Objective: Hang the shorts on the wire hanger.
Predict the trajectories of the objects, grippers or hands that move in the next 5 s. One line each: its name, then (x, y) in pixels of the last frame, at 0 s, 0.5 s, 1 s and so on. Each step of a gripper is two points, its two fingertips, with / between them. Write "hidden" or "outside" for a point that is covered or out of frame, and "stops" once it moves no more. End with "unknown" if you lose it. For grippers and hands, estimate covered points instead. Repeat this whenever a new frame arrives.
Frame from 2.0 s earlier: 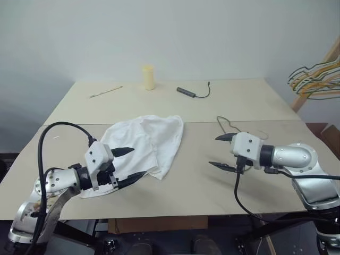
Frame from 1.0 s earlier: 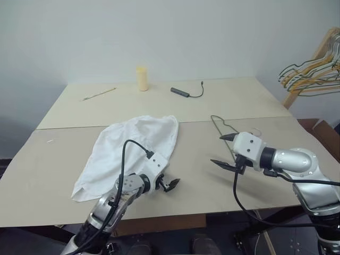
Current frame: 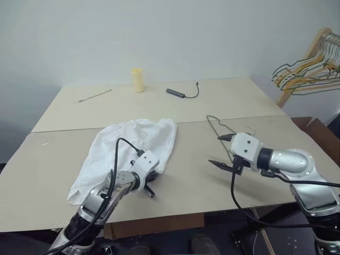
white shorts: (126, 158) (126, 162) (122, 167) (116, 169) (132, 143) (149, 134) (146, 149) (146, 156) (145, 162) (143, 167) (137, 169)
green wire hanger: (228, 139) (228, 139) (228, 139) (225, 138) (224, 138) (222, 137) (222, 138) (224, 138) (223, 138) (222, 138) (215, 136)
left gripper: (157, 173)/(158, 174) (157, 187)/(159, 189) (137, 200)/(139, 203) (123, 201)/(125, 204) (119, 156)/(119, 158) (118, 148)/(119, 150) (99, 186)/(100, 188) (98, 189)/(100, 199) (99, 186)/(102, 205) (104, 172)/(109, 199) (133, 154)/(139, 178)
right gripper: (217, 139)/(208, 160) (202, 137)/(198, 157) (178, 140)/(183, 156) (174, 146)/(177, 151) (183, 133)/(184, 135) (192, 137)/(193, 139) (183, 163)/(184, 165) (190, 165)/(191, 173) (200, 161)/(200, 178) (212, 147)/(208, 170) (210, 137)/(203, 151)

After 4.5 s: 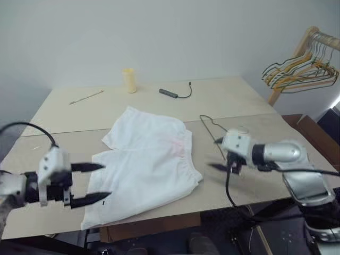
white shorts: (143, 167) (136, 169) (131, 171) (131, 171) (134, 170) (132, 171) (132, 171) (132, 171) (131, 171) (133, 170) (134, 170)
green wire hanger: (222, 138) (214, 135) (209, 134) (202, 133) (190, 104) (160, 84) (156, 88) (162, 89) (163, 91) (162, 84) (166, 84)
left gripper: (106, 167)/(112, 193) (135, 153)/(140, 177) (142, 152)/(147, 177) (141, 151)/(147, 175) (152, 117)/(153, 118) (149, 89)/(150, 91) (144, 89)/(146, 90) (151, 90)/(153, 92) (152, 96)/(153, 98) (146, 91)/(147, 94) (148, 99)/(151, 104)
right gripper: (214, 142)/(208, 164) (210, 137)/(203, 150) (205, 148)/(202, 152) (206, 151)/(205, 154) (200, 129)/(199, 131) (179, 122)/(177, 124) (177, 125)/(174, 128) (183, 126)/(176, 137) (198, 133)/(189, 151) (179, 143)/(176, 155) (177, 147)/(176, 155)

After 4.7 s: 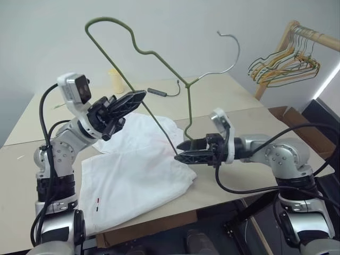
white shorts: (134, 170) (134, 170) (133, 170) (132, 170) (132, 171) (132, 171) (134, 169) (137, 166) (139, 163) (141, 159) (136, 164)
green wire hanger: (163, 82) (169, 84) (191, 106) (219, 138) (218, 148) (210, 149) (200, 147) (194, 138) (189, 125) (185, 113) (170, 117)
left gripper: (145, 90)/(146, 93) (150, 105)/(154, 111) (142, 135)/(151, 148) (139, 160)/(145, 180) (140, 164)/(145, 186) (140, 164)/(145, 186) (140, 165)/(147, 188) (142, 161)/(148, 184) (142, 153)/(149, 175) (142, 145)/(150, 167) (134, 101)/(142, 125)
right gripper: (176, 147)/(174, 158) (178, 147)/(177, 152) (198, 156)/(198, 158) (230, 174)/(230, 176) (234, 181)/(234, 183) (229, 183)/(230, 185) (224, 180)/(225, 182) (218, 172)/(218, 174) (210, 161)/(210, 163) (202, 149)/(203, 152) (196, 148)/(196, 150)

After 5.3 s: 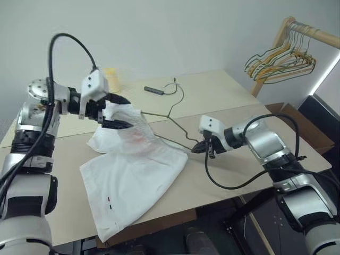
white shorts: (131, 167) (129, 173) (129, 174) (129, 172) (125, 170) (126, 170) (135, 167) (149, 164) (156, 155) (156, 156) (157, 160)
green wire hanger: (161, 124) (158, 133) (155, 133) (150, 121) (147, 112) (148, 115) (145, 118) (145, 123) (146, 121) (150, 121) (152, 125)
left gripper: (131, 103)/(133, 126) (134, 120)/(133, 136) (131, 124)/(132, 133) (124, 117)/(129, 123) (122, 110)/(125, 116) (122, 113)/(126, 120) (120, 116)/(123, 122) (118, 121)/(122, 126) (118, 119)/(122, 125) (123, 118)/(126, 124) (124, 122)/(128, 128)
right gripper: (191, 150)/(191, 152) (190, 154)/(190, 156) (190, 150)/(189, 155) (197, 131)/(191, 146) (180, 147)/(173, 151) (175, 152)/(174, 155) (184, 146)/(183, 148) (199, 135)/(198, 137) (192, 114)/(191, 116) (183, 114)/(182, 116) (183, 119)/(180, 127)

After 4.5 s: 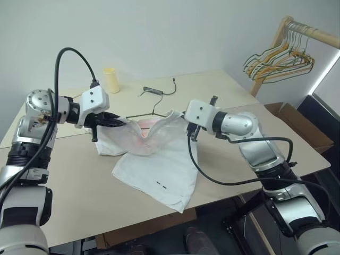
white shorts: (156, 156) (157, 160) (159, 164) (163, 163) (167, 158) (203, 153) (258, 134) (278, 126) (283, 126) stops
green wire hanger: (150, 121) (152, 125) (155, 129) (163, 126) (175, 117) (241, 114) (310, 103) hidden hidden hidden hidden
left gripper: (123, 118)/(126, 124) (124, 122)/(128, 128) (126, 125)/(130, 131) (121, 109)/(128, 122) (112, 80)/(123, 104) (128, 89)/(138, 109) (127, 80)/(138, 101) (125, 80)/(137, 100) (126, 82)/(137, 103) (129, 85)/(138, 106) (130, 85)/(138, 107)
right gripper: (183, 114)/(182, 116) (183, 119)/(180, 127) (183, 125)/(178, 138) (190, 128)/(184, 136) (197, 128)/(194, 131) (244, 128)/(243, 130) (302, 112)/(300, 114) outside outside outside outside

